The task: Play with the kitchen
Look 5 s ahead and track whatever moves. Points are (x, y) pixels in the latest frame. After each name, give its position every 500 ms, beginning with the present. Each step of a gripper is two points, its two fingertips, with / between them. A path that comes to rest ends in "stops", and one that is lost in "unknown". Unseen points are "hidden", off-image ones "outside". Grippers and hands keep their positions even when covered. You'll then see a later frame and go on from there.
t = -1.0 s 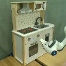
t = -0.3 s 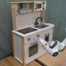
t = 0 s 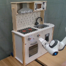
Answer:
gripper: (39, 39)/(42, 42) (38, 38)/(40, 41) (36, 37)/(39, 39) (35, 38)/(37, 40) (34, 39)/(36, 41) (32, 39)/(34, 42) (32, 39)/(33, 42) (30, 38)/(30, 42) (29, 37)/(29, 41) (29, 39)/(29, 39) (29, 39)/(29, 39)

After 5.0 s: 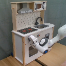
gripper: (29, 39)/(29, 39) (29, 37)/(30, 42) (29, 38)/(30, 42) (29, 38)/(30, 40) (29, 39)/(29, 39) stops

